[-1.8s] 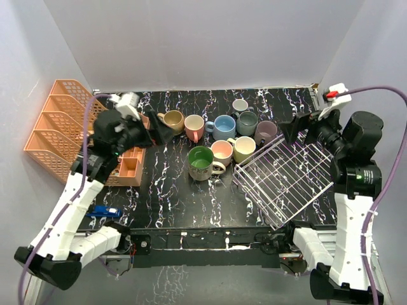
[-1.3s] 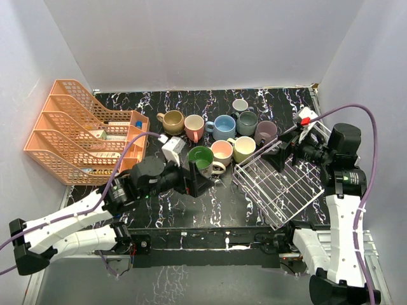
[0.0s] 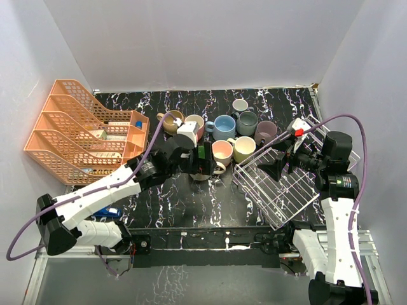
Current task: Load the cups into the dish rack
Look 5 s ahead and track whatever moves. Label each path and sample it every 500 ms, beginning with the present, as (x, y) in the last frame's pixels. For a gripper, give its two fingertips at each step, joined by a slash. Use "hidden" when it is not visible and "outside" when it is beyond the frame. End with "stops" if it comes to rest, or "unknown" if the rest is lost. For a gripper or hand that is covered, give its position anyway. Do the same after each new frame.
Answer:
cream floral mug with green interior: (202, 163) (202, 163) (202, 163) (202, 164) (199, 158) (200, 144) (209, 132) (217, 126) (226, 120) (230, 119) (231, 122)
robot's left gripper: (193, 160)/(216, 163) (191, 152)/(212, 155) (178, 149)/(186, 150) (188, 159)/(191, 160) (180, 160)/(183, 161) (184, 137)/(186, 137) (190, 120)/(192, 120) (193, 112)/(194, 112) (208, 106)/(210, 106) (210, 107)/(211, 108) (213, 113)/(215, 114)
robot's right gripper: (257, 164)/(271, 145) (257, 164)/(271, 146) (257, 165)/(271, 146) (257, 165)/(271, 146) (256, 165)/(268, 146) (257, 148)/(260, 136) (259, 140)/(257, 141) (247, 139)/(245, 149) (236, 125)/(234, 142) (236, 119)/(233, 133) (235, 126)/(233, 138)

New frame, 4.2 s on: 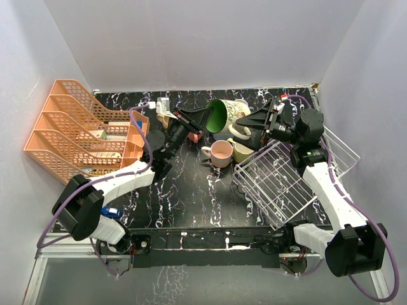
cream floral mug with green interior: (229, 118) (230, 120) (232, 123) (233, 126) (241, 131) (250, 136) (253, 132) (257, 100) (258, 96) (259, 97) (256, 99)
robot's left gripper: (211, 106)/(212, 106) (210, 109)/(212, 110) (215, 115)/(217, 116) (217, 121)/(219, 123) (213, 133)/(220, 142) (205, 140)/(214, 151) (214, 162)/(217, 160) (229, 146)/(226, 139) (250, 128)/(243, 118) (253, 109)/(244, 102) (245, 100)/(244, 99)
robot's right gripper: (236, 120)/(233, 137) (236, 121)/(233, 133) (235, 131)/(234, 138) (236, 138)/(235, 141) (238, 142)/(237, 145) (243, 133)/(243, 135) (243, 132)/(243, 134) (247, 105)/(246, 106) (250, 101)/(249, 101) (250, 108)/(249, 109) (254, 105)/(252, 107)

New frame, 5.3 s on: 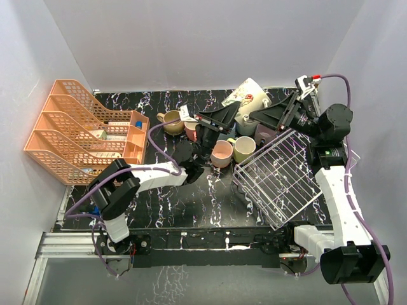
cream floral mug with green interior: (249, 102) (248, 105) (249, 109) (250, 111) (251, 111) (252, 112) (257, 113) (280, 111) (299, 113) (313, 123) (322, 135)
robot's left gripper: (240, 102)/(240, 102) (239, 107)/(239, 107) (247, 114)/(248, 114) (250, 116)/(250, 116) (252, 116)/(252, 116) (251, 120)/(253, 122) (225, 130)/(230, 137) (186, 117)/(204, 124) (165, 150)/(184, 159) (160, 155)/(179, 165) (161, 157)/(180, 167)
robot's right gripper: (250, 112)/(250, 114) (247, 120)/(251, 122) (246, 123)/(249, 129) (246, 126)/(248, 131) (245, 129)/(246, 133) (245, 133)/(245, 135) (252, 131)/(252, 132) (273, 129)/(275, 129) (294, 131)/(297, 132) (315, 136)/(319, 137) (321, 149)/(325, 150)

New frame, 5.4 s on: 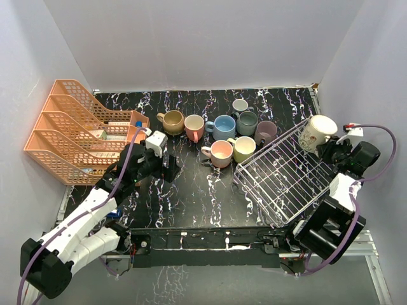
cream floral mug with green interior: (317, 134) (309, 134) (303, 133) stops
robot's left gripper: (161, 158)/(180, 168) (161, 160)/(181, 170) (162, 161)/(181, 171) (162, 161)/(181, 171) (162, 161)/(181, 171) (163, 162)/(180, 171) (163, 162)/(180, 171) (163, 162)/(180, 171) (164, 162)/(179, 171) (166, 162)/(182, 169) (179, 166)/(189, 165)
robot's right gripper: (318, 145)/(322, 145) (308, 148)/(311, 147) (305, 143)/(308, 143) (299, 142)/(312, 140) (299, 138)/(322, 133) (296, 148)/(308, 141) (307, 149)/(310, 148) (317, 142)/(319, 141) (321, 137)/(324, 136) (318, 137)/(322, 135) (266, 157)/(270, 150)

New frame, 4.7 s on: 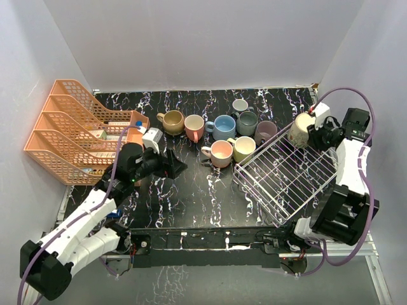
peach pink mug: (220, 154) (220, 154) (220, 154) (220, 154) (220, 154) (219, 154) (212, 157) (204, 160) (202, 156) (207, 145) (220, 134)
robot's left gripper: (172, 161)/(187, 165) (180, 171)/(188, 167) (179, 154)/(192, 151) (203, 140)/(216, 148) (211, 142)/(217, 147) (214, 146)/(215, 147) (205, 153)/(206, 154) (190, 161)/(191, 161) (193, 158)/(193, 158) (202, 147)/(202, 147) (217, 136)/(217, 136)
robot's right gripper: (307, 142)/(312, 139) (255, 164)/(258, 156) (253, 166)/(257, 159) (261, 160)/(266, 154) (262, 159)/(267, 153) (261, 161)/(267, 154) (261, 161)/(266, 154) (257, 167)/(263, 156) (252, 176)/(259, 155) (250, 164)/(253, 141) (241, 159)/(240, 140)

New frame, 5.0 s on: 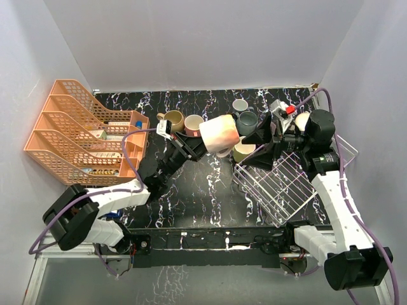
peach pink mug: (219, 135) (229, 129) (236, 123) (234, 125) (236, 128) (241, 131) (253, 129) (271, 121) (285, 119) (292, 128) (289, 138)
robot's left gripper: (217, 136)/(216, 136) (230, 129)/(229, 129) (235, 127)/(234, 127) (235, 128)/(234, 127) (226, 138)/(222, 134) (207, 152)/(203, 149) (183, 139)/(193, 138) (168, 142)/(188, 148) (157, 151)/(177, 160) (153, 151)/(174, 159) (152, 150)/(173, 159)
robot's right gripper: (241, 160)/(241, 141) (234, 148)/(232, 135) (231, 143)/(230, 137) (231, 142)/(231, 140) (234, 147)/(233, 145) (240, 149)/(239, 147) (251, 146)/(251, 143) (267, 138)/(268, 137) (284, 133)/(287, 131) (293, 143)/(297, 142) (289, 157)/(293, 157)

